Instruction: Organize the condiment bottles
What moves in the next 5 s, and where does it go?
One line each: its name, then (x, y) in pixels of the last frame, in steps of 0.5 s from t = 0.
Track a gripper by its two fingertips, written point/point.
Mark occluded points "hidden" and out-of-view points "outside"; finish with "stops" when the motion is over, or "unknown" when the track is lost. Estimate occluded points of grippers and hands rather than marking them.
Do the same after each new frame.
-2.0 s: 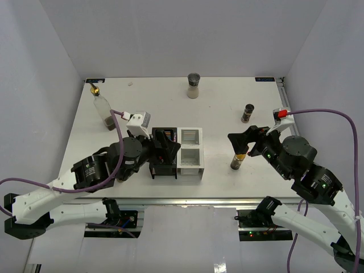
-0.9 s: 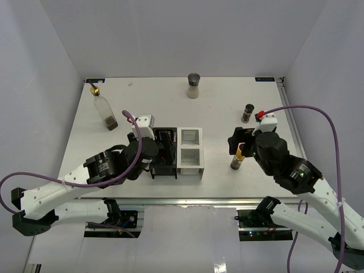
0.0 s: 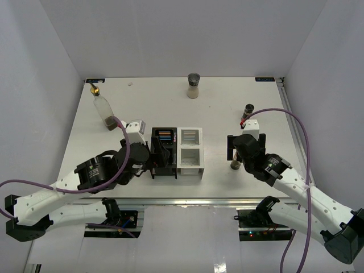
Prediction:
gold-capped spice bottle: (239, 158) (239, 158) (231, 137) (206, 117) (195, 126) (193, 133) (192, 134) stops
robot's left gripper: (148, 152)/(169, 152) (147, 153)/(167, 152) (148, 151)/(168, 150) (149, 149)/(170, 149) (139, 138)/(161, 135) (117, 116)/(137, 109) (99, 114)/(117, 105) (94, 109)/(112, 100) (94, 109)/(112, 100) (93, 102)/(110, 94) (95, 105)/(112, 98)
robot's right gripper: (232, 149)/(253, 148) (235, 145)/(245, 145) (228, 128)/(239, 126) (204, 103)/(214, 100) (190, 115)/(199, 111) (188, 127)/(196, 122) (186, 128)/(194, 123) (182, 130)/(192, 123) (180, 131)/(194, 121) (187, 122)/(205, 112) (195, 119)/(214, 110)

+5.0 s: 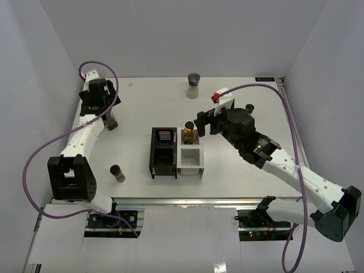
glass bottle with gold spout: (104, 110) (104, 110) (107, 110) (117, 106) (141, 96) (149, 104) (160, 123) (161, 126) stops
robot's left gripper: (95, 105)/(112, 98) (93, 108)/(109, 101) (96, 106)/(107, 100) (107, 96)/(119, 92) (130, 87)/(145, 85) (138, 97)/(153, 95) (150, 114)/(164, 114) (152, 120)/(166, 120) (154, 125)/(168, 126) (156, 126)/(169, 127) (154, 128)/(173, 129)
robot's right gripper: (195, 120)/(214, 111) (195, 121)/(215, 112) (196, 121)/(215, 112) (198, 121)/(217, 112) (207, 121)/(228, 112) (211, 127)/(232, 119) (215, 129)/(236, 122) (215, 132)/(235, 125) stops

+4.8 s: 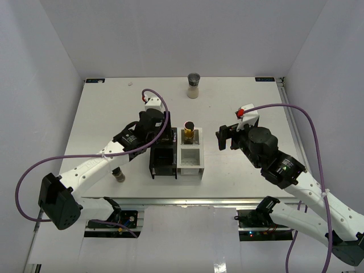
silver-topped grinder with pale contents: (193, 86) (193, 86) (193, 86) (193, 86) (193, 86) (193, 86) (193, 86) (193, 86) (193, 86) (198, 84) (214, 81)
robot's left gripper: (155, 127)/(170, 127) (153, 131)/(172, 132) (157, 116)/(177, 117) (141, 88)/(164, 86) (111, 89)/(128, 78) (115, 115)/(131, 105) (118, 119)/(133, 110) (119, 118)/(134, 109) (118, 119)/(134, 110) (119, 119)/(134, 110) (119, 116)/(134, 107)
robot's right gripper: (216, 132)/(237, 125) (217, 132)/(238, 125) (211, 129)/(231, 121) (202, 107)/(223, 100) (200, 76)/(219, 71) (194, 77)/(209, 71) (189, 78)/(203, 71) (186, 82)/(199, 75) (188, 82)/(197, 77) (192, 86)/(202, 80) (205, 66)/(218, 58)

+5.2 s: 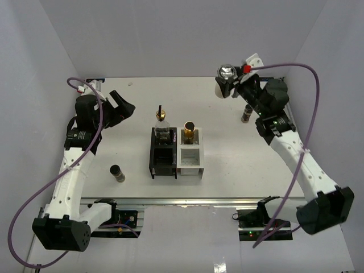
silver-topped grinder with pale contents: (225, 81) (210, 114) (197, 145) (194, 147) (193, 150) (193, 153) stops
black-capped spice jar: (118, 173) (118, 173) (118, 173) (118, 173) (118, 173) (118, 173) (118, 173) (118, 173) (119, 172) (119, 171) (119, 146)
robot's left gripper: (118, 115)/(134, 106) (107, 133)/(123, 121) (104, 156)/(118, 142) (105, 164)/(117, 151) (108, 171)/(120, 157) (109, 171)/(120, 157) (108, 176)/(119, 161) (111, 176)/(122, 163) (113, 176)/(122, 164) (115, 173)/(121, 165) (108, 142)/(117, 136)
robot's right gripper: (216, 77)/(230, 67) (210, 120)/(220, 108) (191, 144)/(197, 130) (188, 145)/(194, 132) (187, 150)/(193, 137) (187, 154)/(194, 142) (187, 157)/(193, 145) (186, 158)/(193, 144) (187, 156)/(196, 141) (196, 145)/(209, 128) (206, 137)/(223, 122)

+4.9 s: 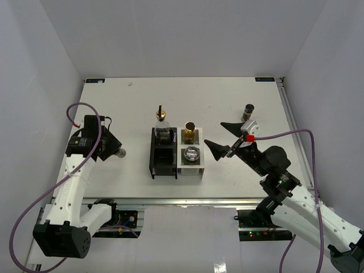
black-capped spice jar: (117, 151) (124, 133) (133, 132) (141, 147) (150, 152) (154, 154) (157, 155) (156, 157) (156, 158) (158, 158) (161, 160)
robot's left gripper: (111, 153)/(119, 146) (110, 126)/(120, 122) (126, 132)/(137, 129) (134, 146)/(144, 144) (143, 151)/(154, 149) (148, 153)/(159, 152) (150, 154)/(160, 152) (150, 156)/(160, 155) (151, 158)/(161, 156) stops
robot's right gripper: (205, 139)/(220, 123) (208, 135)/(226, 121) (208, 134)/(226, 122) (208, 134)/(227, 121) (209, 133)/(227, 121) (209, 133)/(228, 121) stops

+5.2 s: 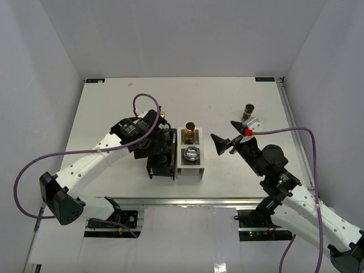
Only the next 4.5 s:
silver-topped grinder with pale contents: (192, 156) (192, 156) (192, 156) (192, 156) (192, 156) (192, 156) (192, 156) (195, 156) (202, 156) (202, 156)
black-capped spice jar: (162, 160) (162, 160) (162, 160) (162, 160) (162, 160) (163, 160) (164, 160) (168, 160) (175, 160) (174, 160)
black two-compartment rack: (163, 153) (163, 153) (163, 153) (163, 153) (163, 153) (163, 153) (163, 153) (166, 153) (172, 154) (172, 154)
white two-compartment rack: (191, 152) (191, 152) (191, 152) (191, 152) (191, 152) (191, 152) (191, 152) (193, 152) (199, 151) (199, 151)
robot's left gripper: (146, 156)/(164, 152) (138, 150)/(150, 146) (135, 148)/(135, 148) (143, 159)/(143, 159) (148, 155)/(148, 155) (149, 156)/(149, 156) (151, 156)/(151, 156) (151, 158)/(151, 158) (140, 160)/(156, 155) (143, 153)/(151, 150)
robot's right gripper: (211, 133)/(230, 121) (212, 125)/(232, 115) (217, 113)/(238, 108) (242, 100)/(262, 101) (242, 101)/(261, 103) (239, 104)/(258, 105) (239, 105)/(257, 107) (239, 108)/(256, 109) (242, 106)/(256, 107) (243, 108)/(257, 109)

